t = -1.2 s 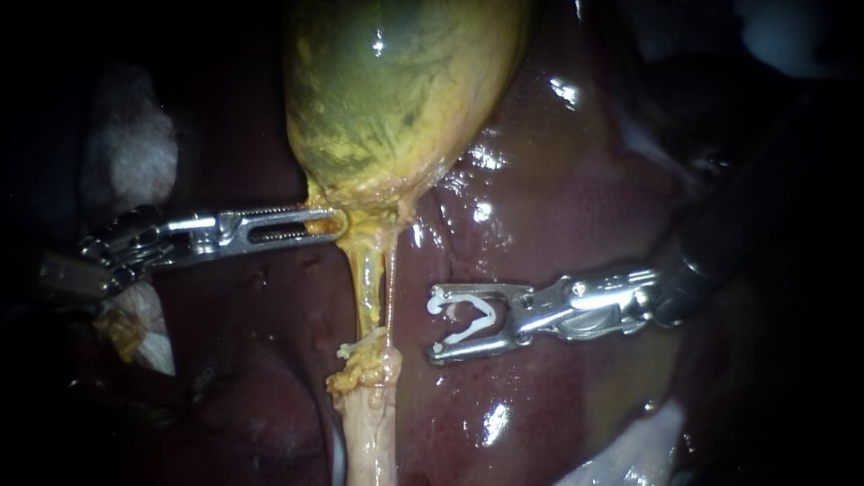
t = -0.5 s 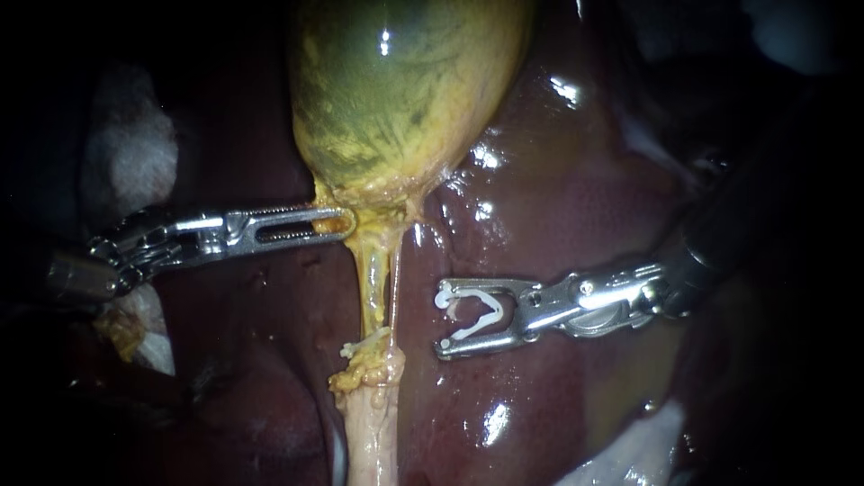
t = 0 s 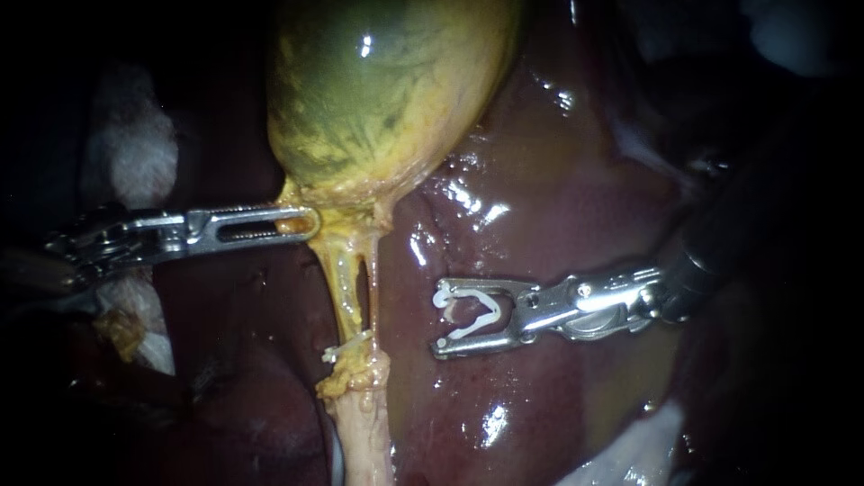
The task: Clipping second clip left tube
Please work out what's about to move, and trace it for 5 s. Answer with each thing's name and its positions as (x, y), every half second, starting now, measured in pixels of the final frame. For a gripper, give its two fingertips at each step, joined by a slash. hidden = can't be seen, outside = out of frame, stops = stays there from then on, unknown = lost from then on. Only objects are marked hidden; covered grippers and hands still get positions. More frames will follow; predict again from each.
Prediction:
white surgical clip: (468, 313) (445, 307) (421, 301) (400, 301) (381, 305) (367, 308) (370, 307) (368, 304) (355, 311) (346, 319) (337, 328)
yellow cystic duct: (344, 289) (334, 290) (323, 291) (320, 292) (322, 293) (325, 295) (328, 297) (332, 298) stops
left gripper: (317, 217)/(320, 224) (306, 214)/(309, 221) (295, 211)/(297, 218) (292, 211)/(295, 219) (295, 213)/(297, 221) (298, 215)/(301, 223) (303, 218)/(306, 226) (307, 222)/(309, 230) stops
right gripper: (437, 282)/(433, 352) (415, 278)/(405, 342) (394, 274)/(377, 332) (374, 276)/(355, 330) (356, 281)/(337, 333) (342, 285)/(324, 335) (347, 283)/(328, 333) (349, 283)/(326, 329) (341, 293)/(315, 334) (334, 303)/(309, 342) (327, 312)/(302, 350)

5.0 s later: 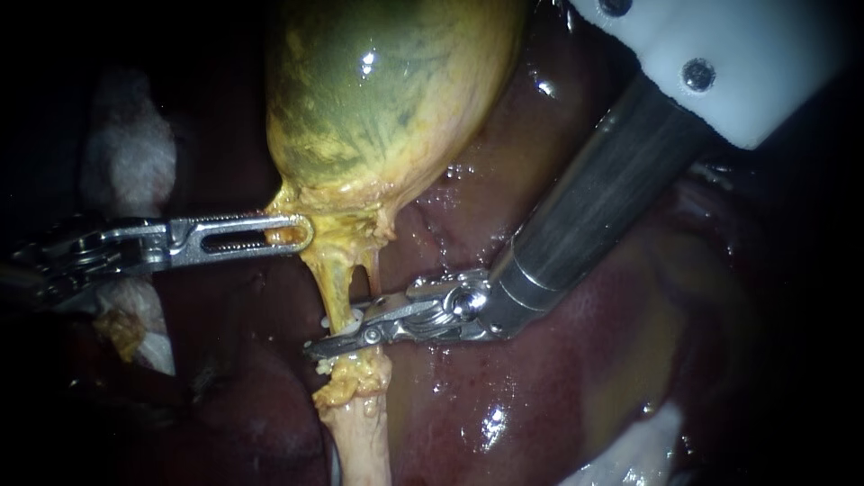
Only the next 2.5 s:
right gripper: (327, 312)/(302, 350) (325, 311)/(300, 348) (319, 313)/(303, 339) (311, 316)/(306, 329) (313, 319)/(309, 331) (312, 324)/(308, 336)

